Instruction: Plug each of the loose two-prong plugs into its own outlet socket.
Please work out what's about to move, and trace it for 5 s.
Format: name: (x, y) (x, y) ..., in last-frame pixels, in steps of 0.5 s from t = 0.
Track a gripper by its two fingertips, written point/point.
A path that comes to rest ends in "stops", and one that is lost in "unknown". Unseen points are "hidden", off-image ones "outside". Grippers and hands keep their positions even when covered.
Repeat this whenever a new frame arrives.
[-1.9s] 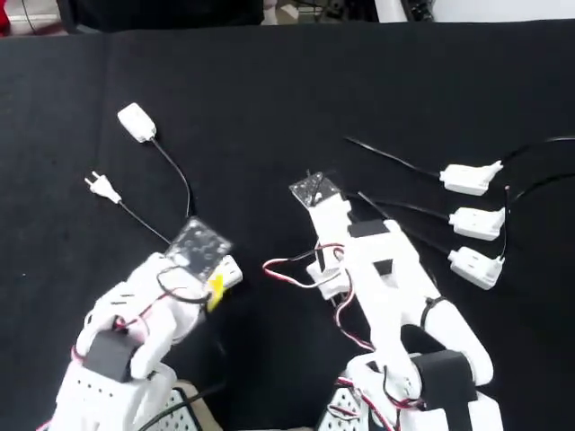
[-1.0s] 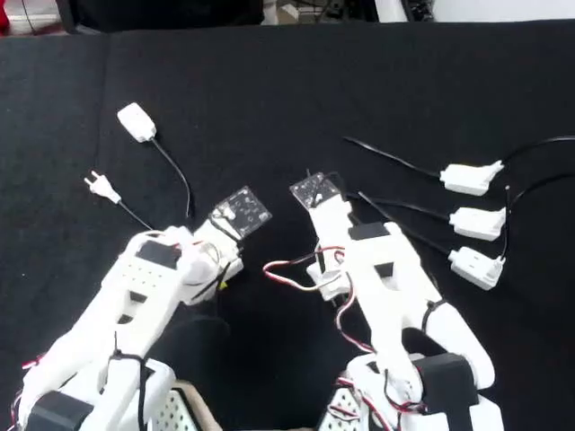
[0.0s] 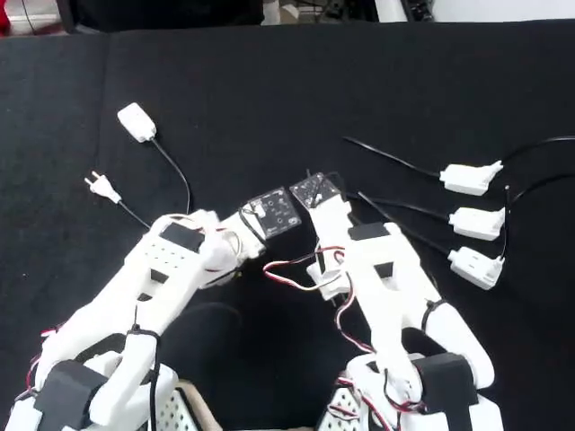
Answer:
white two-prong plug with black cord: (329, 281) (333, 282) (338, 284) (341, 281) (339, 284) hidden hidden hidden (332, 277) (328, 277) (327, 280)
left gripper: (240, 276)/(229, 253) (242, 273)/(231, 251) (243, 271)/(233, 249) (198, 280)/(190, 270) (192, 285)/(186, 277) stops
right gripper: (322, 278)/(334, 274) (326, 281)/(338, 276) (330, 283)/(342, 277) (332, 280)/(346, 275) (331, 283)/(343, 277) (331, 276)/(344, 271) (331, 270)/(344, 264) (337, 261)/(349, 256) (323, 277)/(336, 270) (320, 277)/(332, 269) (320, 280)/(332, 273)

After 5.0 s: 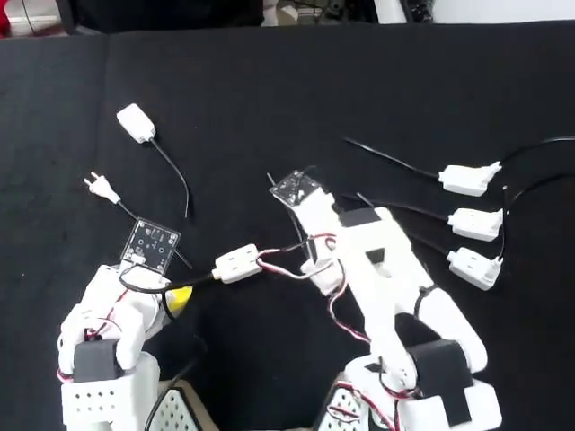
white two-prong plug with black cord: (327, 280) (323, 293) (318, 305) (319, 305) (321, 302) (319, 297) (309, 281) (284, 256) (258, 232) (252, 234) (251, 244)
right gripper: (320, 280)/(332, 273) (315, 293)/(328, 285) (311, 305)/(323, 297) (312, 306)/(323, 297) (314, 303)/(325, 295) (312, 299)/(324, 290) (300, 284)/(314, 275) (273, 258)/(289, 251) (246, 232)/(263, 226) (240, 230)/(258, 226) (239, 242)/(256, 239)

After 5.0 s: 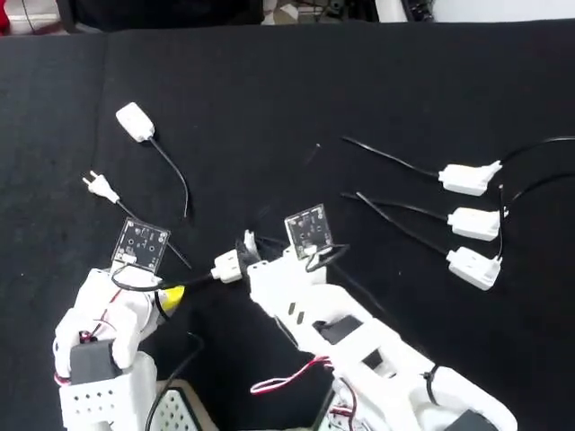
white two-prong plug with black cord: (251, 244) (255, 244) (250, 230) (255, 239) (266, 218) hidden (306, 286) (314, 289) (311, 289) (301, 269) (286, 242)
right gripper: (239, 242)/(256, 239) (244, 243)/(261, 239) (238, 230)/(255, 225) (243, 238)/(261, 233) (254, 217)/(272, 215) (302, 196)/(318, 192) (297, 285)/(312, 279) (292, 277)/(309, 272) (291, 275)/(308, 270) (285, 259)/(302, 254) (273, 240)/(291, 234)

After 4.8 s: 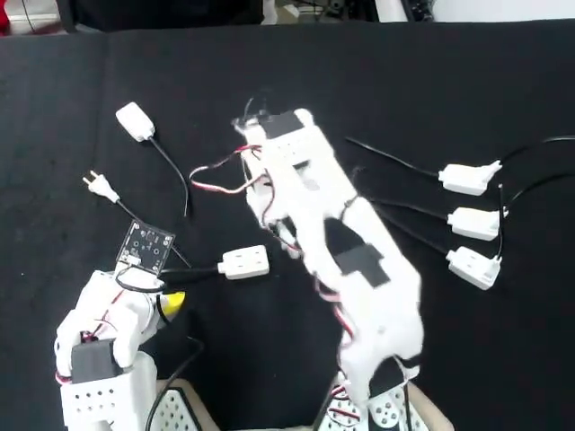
white two-prong plug with black cord: (290, 242) (279, 242) (269, 242) (263, 244) (263, 244) (265, 244) (264, 245) (271, 243) (274, 232) (274, 217) (283, 220)
right gripper: (278, 241)/(295, 234) (267, 239)/(284, 234) (257, 238)/(274, 234) (252, 240)/(270, 235) (253, 240)/(270, 236) (255, 239)/(272, 236) (254, 241)/(271, 238) (261, 240)/(278, 239) (264, 229)/(281, 228) (263, 216)/(280, 213) (272, 220)/(289, 216)

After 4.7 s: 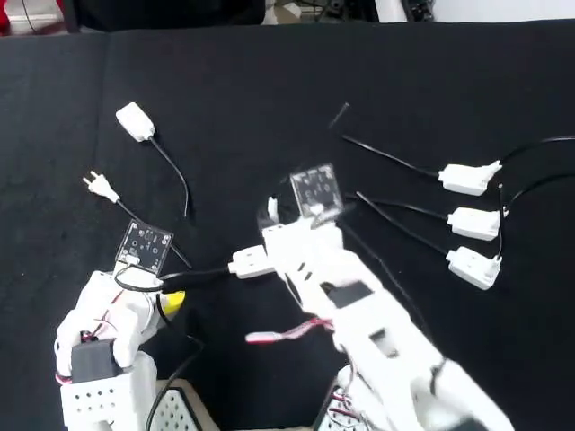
white two-prong plug with black cord: (273, 212) (290, 225) (307, 238) (320, 251) (314, 252) hidden hidden (311, 255) hidden hidden hidden
right gripper: (261, 212)/(279, 208) (279, 226)/(296, 221) (297, 240)/(313, 233) (312, 252)/(326, 245) (301, 252)/(316, 246) (279, 242)/(296, 237) (281, 246)/(298, 240) (282, 249)/(299, 242) (299, 268)/(315, 261) (316, 288)/(331, 280) (315, 277)/(331, 269)

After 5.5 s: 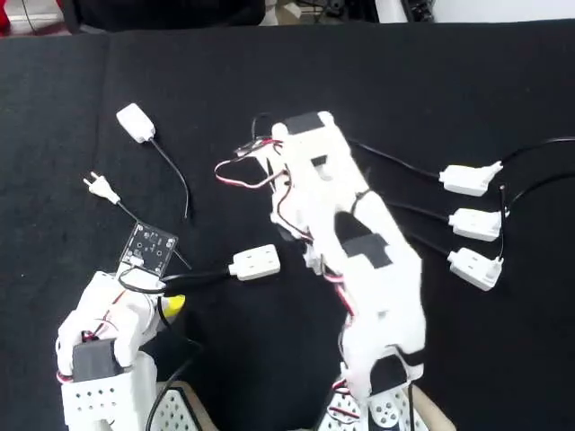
white two-prong plug with black cord: (314, 259) (315, 260) (319, 262) (316, 255) (311, 243) hidden (283, 218) (289, 214) (308, 204) (351, 186) (351, 182)
left gripper: (185, 296)/(181, 286) (185, 296)/(181, 286) (185, 296)/(181, 286) (185, 296)/(181, 286) (185, 296)/(181, 286) (185, 296)/(181, 286) (185, 296)/(181, 286) (185, 296)/(181, 286) (199, 288)/(194, 279) (227, 284)/(221, 270) (248, 295)/(242, 267)
right gripper: (287, 239)/(304, 234) (286, 241)/(303, 236) (288, 248)/(305, 242) (287, 241)/(304, 236) (281, 218)/(298, 212) (273, 194)/(289, 189) (271, 220)/(290, 217) (276, 215)/(296, 211) (296, 206)/(315, 203) (339, 190)/(358, 189) (339, 186)/(358, 186)

